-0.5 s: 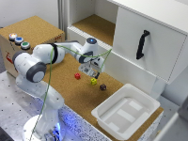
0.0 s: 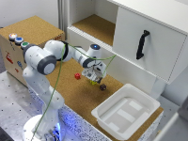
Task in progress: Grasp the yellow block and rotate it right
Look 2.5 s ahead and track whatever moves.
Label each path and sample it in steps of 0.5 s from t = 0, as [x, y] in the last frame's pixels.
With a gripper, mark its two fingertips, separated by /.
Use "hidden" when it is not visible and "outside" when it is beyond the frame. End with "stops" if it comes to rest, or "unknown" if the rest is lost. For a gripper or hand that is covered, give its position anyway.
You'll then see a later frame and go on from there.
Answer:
gripper: [99, 78]/[90, 73] [99, 80]/[92, 75] [98, 81]/[91, 75] [97, 80]/[92, 76] [96, 78]/[94, 76] [96, 77]/[94, 75]

